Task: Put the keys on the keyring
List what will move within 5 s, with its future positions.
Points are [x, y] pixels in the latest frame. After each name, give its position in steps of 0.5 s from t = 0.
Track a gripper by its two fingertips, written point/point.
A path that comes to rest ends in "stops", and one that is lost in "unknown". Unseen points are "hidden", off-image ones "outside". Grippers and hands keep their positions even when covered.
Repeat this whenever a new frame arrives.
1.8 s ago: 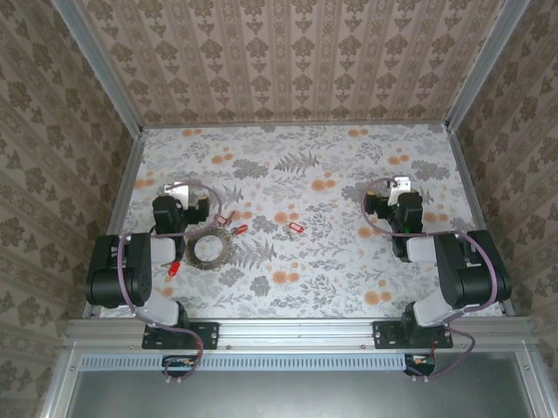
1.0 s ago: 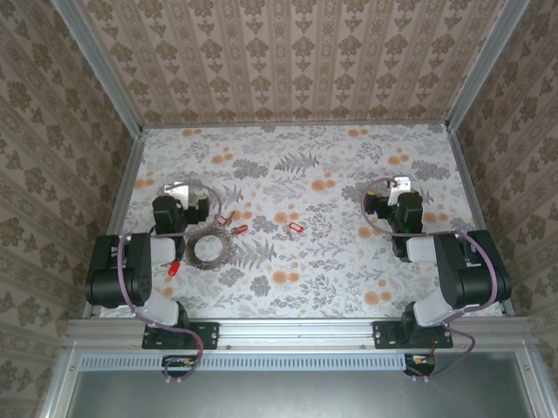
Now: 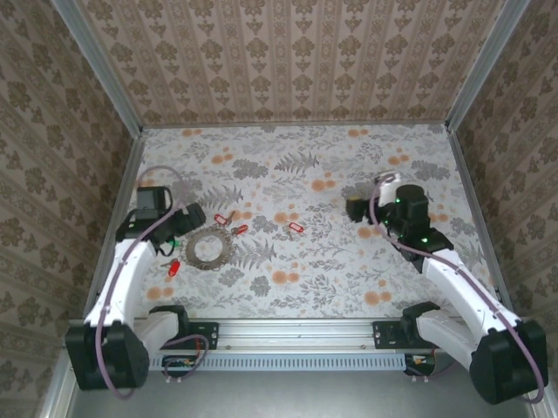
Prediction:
large metal keyring with tagged keys: [208, 247] [218, 245] [227, 243] [234, 242] [239, 241] [239, 241] [239, 241] [241, 241] [246, 241] stops
robot's left gripper: [169, 229]/[197, 215] [219, 251]/[244, 241] [254, 243]/[276, 234] [222, 214]/[244, 202] [187, 237]/[208, 221] [191, 236]/[210, 222] [193, 235]/[211, 223] [196, 231]/[215, 222] [211, 221]/[232, 228] stops
robot's right gripper: [351, 198]/[381, 191] [311, 262]/[316, 236] [321, 223]/[331, 202] [297, 238]/[300, 223] [270, 271]/[271, 262] [263, 260]/[265, 252] [262, 252]/[263, 248] [265, 250]/[265, 249] [274, 249]/[277, 243] [276, 250]/[277, 246] [273, 250]/[274, 247]

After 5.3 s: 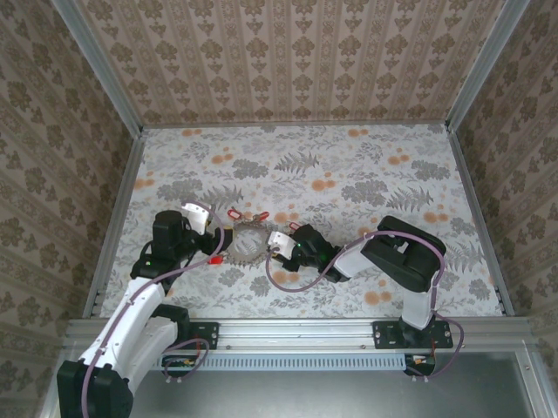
robot's left gripper: [211, 220]/[230, 228] [214, 221]/[232, 230] [235, 229]/[246, 243] [262, 244]/[263, 252] [269, 245]/[269, 251] [265, 239]/[264, 248] [269, 237]/[268, 245] [271, 238]/[270, 245] [269, 238]/[267, 247] [272, 241]/[271, 245] [271, 241]/[271, 242]

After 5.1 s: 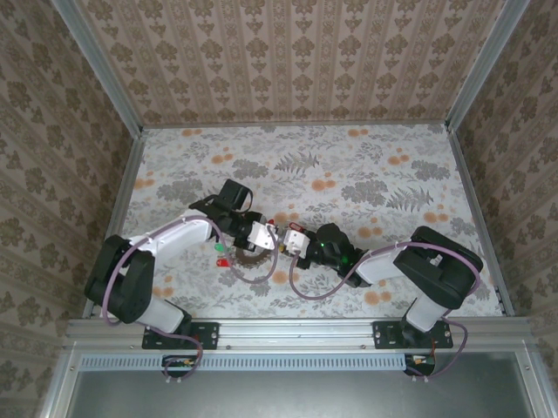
large metal keyring with tagged keys: [255, 243] [257, 241] [257, 241] [257, 242] [257, 242] [257, 242] [258, 242] [259, 241] [261, 241] [267, 241] [276, 247]
robot's left gripper: [271, 240]/[271, 240] [273, 235]/[272, 235] [275, 232]/[274, 235] [268, 222]/[269, 232] [275, 240]/[273, 248] [276, 237]/[274, 246] [275, 241]/[275, 242] [278, 236]/[277, 240] [280, 239]/[280, 239] stops
robot's right gripper: [279, 244]/[279, 244] [282, 242]/[282, 242] [282, 240]/[282, 240] [281, 242]/[282, 242] [282, 243]/[282, 242] [281, 241]/[282, 241] [282, 240]/[282, 240] [283, 240]/[283, 240] [284, 240]/[284, 239] [286, 242]/[288, 237] [290, 240]/[292, 235]

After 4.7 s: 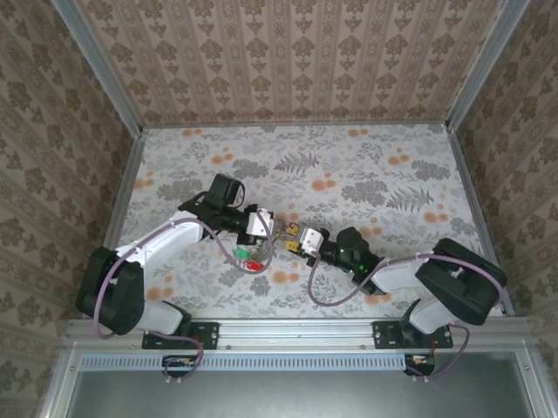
large metal keyring with tagged keys: [269, 242] [280, 250] stops

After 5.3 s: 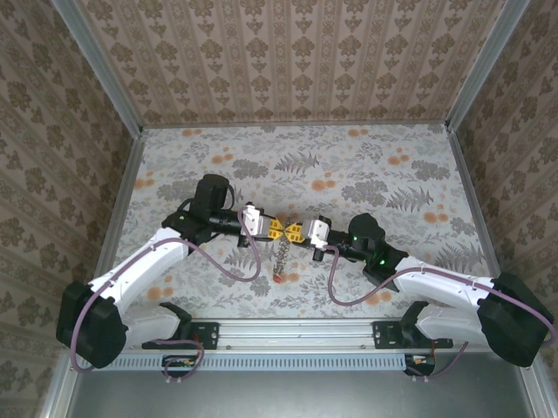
robot's right gripper: [286, 231]/[286, 231] [287, 229]/[287, 228] [288, 229]/[288, 229] [287, 234]/[291, 223] [292, 239]/[297, 224] [294, 236]/[297, 226] [293, 234]/[294, 228] [293, 234]/[295, 226] [294, 234]/[296, 227] [294, 240]/[297, 231] [292, 236]/[293, 229]

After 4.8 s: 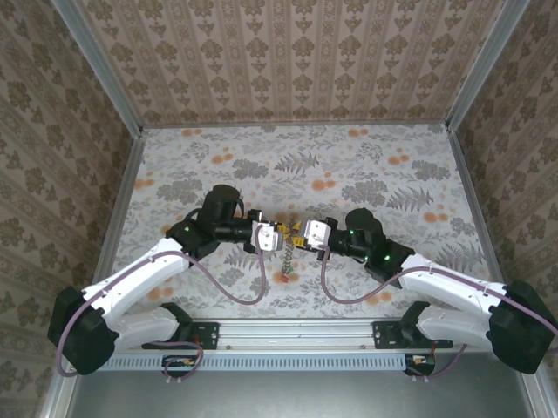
robot's left gripper: [287, 233]/[287, 233] [288, 232]/[288, 232] [288, 228]/[287, 237] [277, 220]/[278, 234] [284, 223]/[283, 232] [284, 227]/[283, 238] [285, 230]/[285, 235] [284, 229]/[284, 230] [281, 235]/[281, 235] stops

